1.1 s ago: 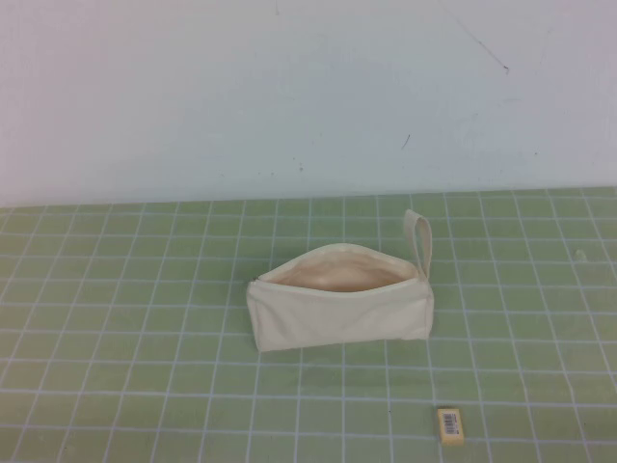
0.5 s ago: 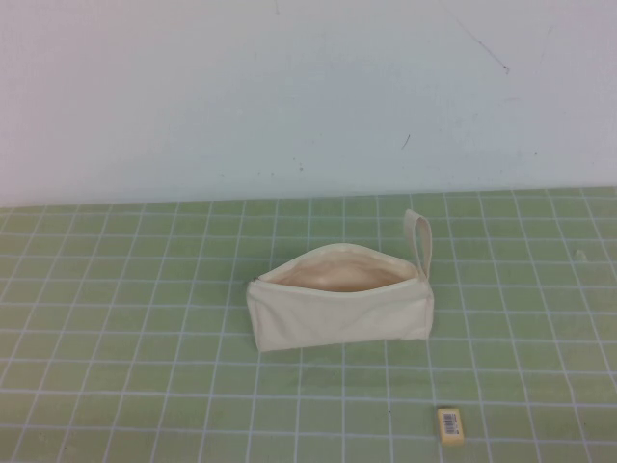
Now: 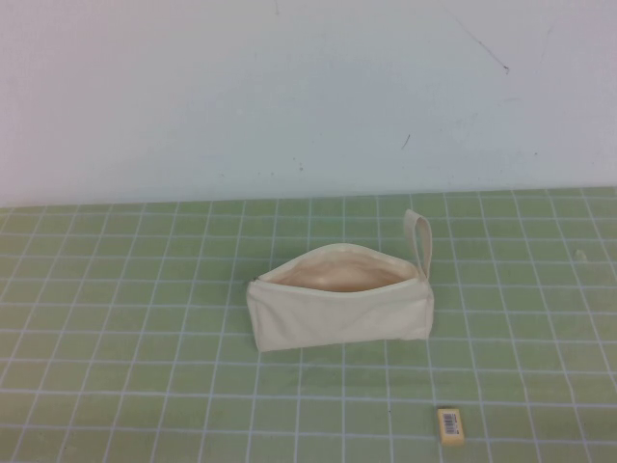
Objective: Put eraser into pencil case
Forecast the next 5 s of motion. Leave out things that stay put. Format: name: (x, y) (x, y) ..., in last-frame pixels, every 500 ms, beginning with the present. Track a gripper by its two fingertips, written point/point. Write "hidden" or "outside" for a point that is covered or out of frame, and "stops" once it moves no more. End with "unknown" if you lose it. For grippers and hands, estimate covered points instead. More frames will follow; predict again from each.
small yellow eraser: (450, 426) (450, 426) (450, 426) (450, 426) (450, 426) (450, 426) (450, 426) (450, 426) (430, 392) (376, 291) (340, 218)
robot's right gripper: outside outside outside outside (590, 379)/(590, 379) (440, 391)/(444, 387) (440, 428)/(451, 389) (448, 447)/(449, 412) (444, 440)/(444, 413) (354, 273)/(360, 251) (331, 262)/(339, 241)

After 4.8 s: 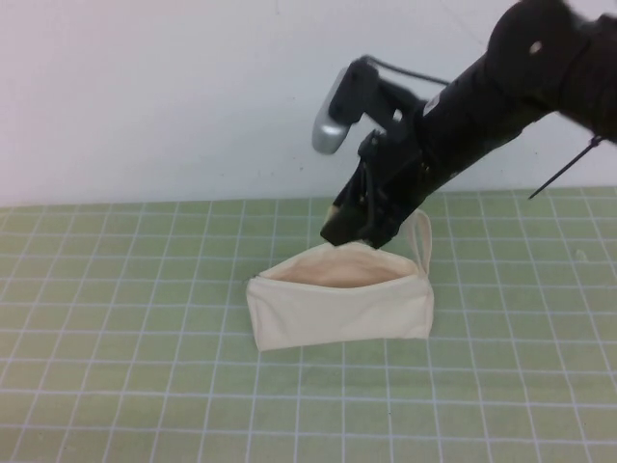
robot's right gripper: (332, 235)/(341, 214) (328, 248)/(337, 223) (424, 101)/(425, 101) (585, 205)/(586, 205) outside outside outside outside outside outside outside

